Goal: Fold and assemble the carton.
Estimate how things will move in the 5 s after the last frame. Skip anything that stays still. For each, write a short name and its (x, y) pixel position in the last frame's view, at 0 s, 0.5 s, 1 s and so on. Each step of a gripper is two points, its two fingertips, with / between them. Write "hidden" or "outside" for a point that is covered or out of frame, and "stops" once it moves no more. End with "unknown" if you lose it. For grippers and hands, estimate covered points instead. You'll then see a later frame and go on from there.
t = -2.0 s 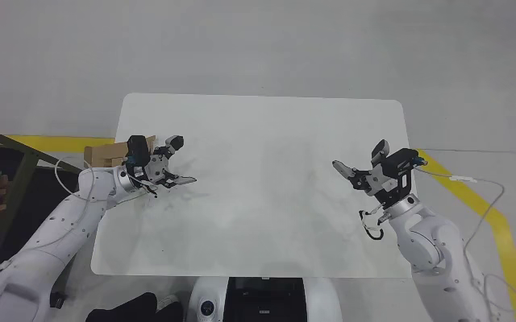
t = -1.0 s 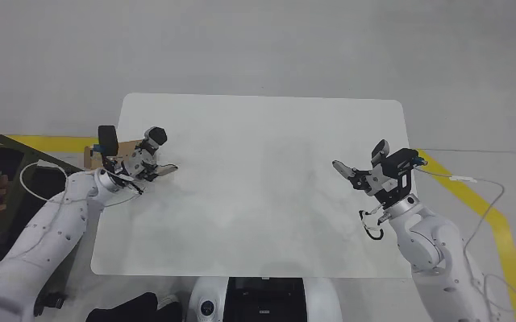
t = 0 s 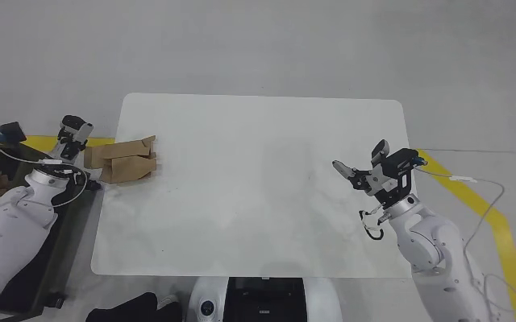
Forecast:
brown cardboard carton: (123, 159) (123, 159) (123, 159) (123, 159) (123, 159) (121, 151) (120, 143) (119, 135) (160, 122) (210, 126) (223, 134)
robot's left gripper: (78, 118)/(89, 126) (83, 119)/(91, 124) (60, 120)/(64, 108) (52, 138)/(53, 115) (76, 169)/(83, 145) (92, 170)/(103, 149) (97, 151)/(98, 148) (85, 122)/(85, 122) (131, 100)/(131, 100) (185, 100)/(185, 99) (197, 107)/(197, 107)

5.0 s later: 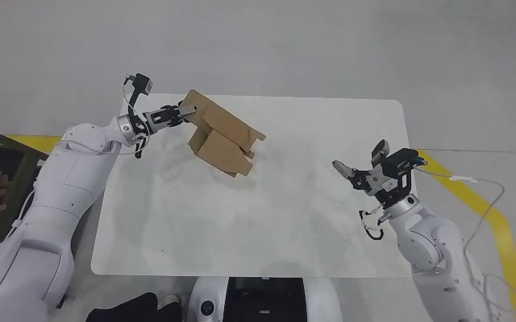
brown cardboard carton: (223, 134) (229, 140) (261, 161) (272, 164) (272, 164) (272, 164) (273, 165) (275, 171) (277, 182) (285, 193) (289, 195)
robot's left gripper: (197, 107)/(197, 107) (205, 112)/(205, 112) (250, 125)/(250, 125) (264, 127)/(264, 127) (264, 127)/(264, 127) (264, 127)/(264, 127) (264, 127)/(264, 127) (264, 127)/(264, 127) (272, 145)/(272, 145) (285, 152)/(285, 152) (288, 154)/(288, 154)
robot's right gripper: (331, 165)/(372, 142) (331, 165)/(372, 142) (331, 165)/(372, 142) (331, 165)/(372, 142) (330, 166)/(371, 142) (315, 186)/(330, 161) (328, 170)/(315, 169) (329, 167)/(314, 168) (325, 160)/(313, 169) (313, 174)/(299, 181) (301, 182)/(295, 185)

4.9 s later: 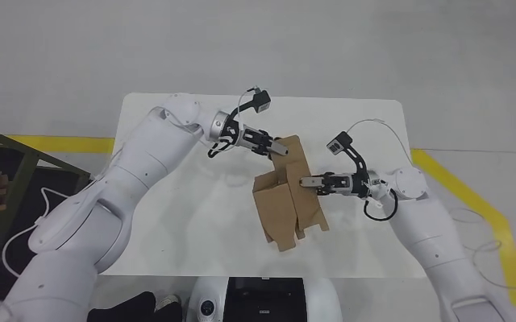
brown cardboard carton: (289, 195) (289, 195) (292, 179) (304, 162) (317, 148) (320, 139) (323, 129) (322, 127) (319, 127) (314, 134) (307, 152)
robot's left gripper: (288, 153)/(288, 153) (289, 155)/(289, 155) (277, 137)/(282, 128) (265, 136)/(270, 125) (271, 137)/(277, 127) (276, 133)/(281, 119) (284, 133)/(289, 115) (293, 128)/(297, 114) (299, 120)/(299, 120) (281, 138)/(281, 138) (276, 158)/(276, 158)
robot's right gripper: (301, 182)/(295, 185) (297, 187)/(297, 187) (300, 182)/(300, 183) (315, 156)/(315, 156) (327, 151)/(327, 152) (330, 141)/(329, 141) (334, 130)/(334, 130) (329, 130)/(329, 131) (330, 127)/(328, 131) (361, 134)/(338, 153) (353, 169)/(335, 179)

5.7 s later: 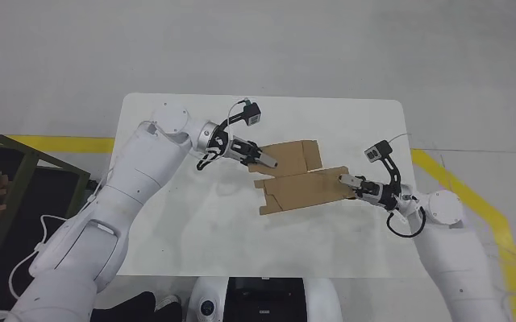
robot's left gripper: (277, 165)/(277, 165) (279, 174)/(280, 174) (279, 172)/(279, 172) (279, 173)/(279, 173) (279, 172)/(279, 172) (267, 164)/(268, 150) (266, 161)/(262, 143) (266, 158)/(264, 143) (268, 154)/(267, 141) (269, 152)/(273, 139) (270, 149)/(279, 140)
robot's right gripper: (342, 178)/(326, 185) (338, 187)/(317, 193) (334, 192)/(316, 198) (319, 196)/(315, 197) (318, 196)/(318, 196) (322, 188)/(322, 188) (317, 183)/(317, 183) (316, 183)/(316, 183) (314, 185)/(314, 185) (311, 182)/(311, 182) (311, 182)/(311, 182)

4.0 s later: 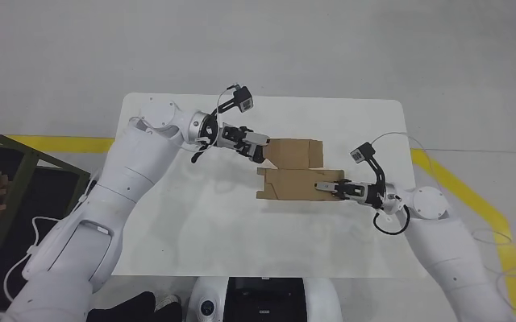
brown cardboard carton: (297, 171) (294, 169) (293, 168) (293, 168) (293, 168) (295, 165) (285, 170) (285, 173) (288, 177) stops
robot's left gripper: (268, 154)/(267, 141) (269, 152)/(273, 139) (270, 149)/(279, 140) (271, 150)/(278, 145) (273, 148)/(274, 147) (275, 146)/(275, 146) (276, 154)/(276, 154) (280, 161)/(280, 161) stops
robot's right gripper: (314, 185)/(314, 185) (311, 182)/(311, 182) (311, 182)/(311, 182) (311, 182)/(311, 182) (310, 183)/(310, 183) (321, 175)/(317, 177) (356, 169)/(332, 166) (340, 175)/(313, 172) (332, 172)/(304, 173) (341, 166)/(308, 169) (328, 166)/(311, 168)

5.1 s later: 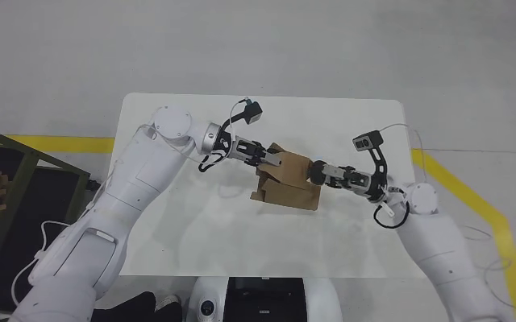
robot's left gripper: (282, 163)/(282, 163) (283, 164)/(283, 164) (283, 164)/(283, 164) (283, 165)/(283, 165) (283, 165)/(283, 165) (283, 165)/(283, 165) (278, 166)/(284, 161) (278, 165)/(280, 159) (287, 169)/(296, 166) (286, 166)/(293, 162) (274, 158)/(280, 151)
robot's right gripper: (324, 168)/(310, 170) (322, 172)/(307, 174) (317, 170)/(300, 174) (314, 170)/(303, 172) (305, 171)/(298, 172) (299, 172)/(299, 172) (297, 171)/(297, 171) (294, 170)/(294, 170) (290, 173)/(290, 173) (294, 171)/(294, 171) (294, 176)/(293, 176)

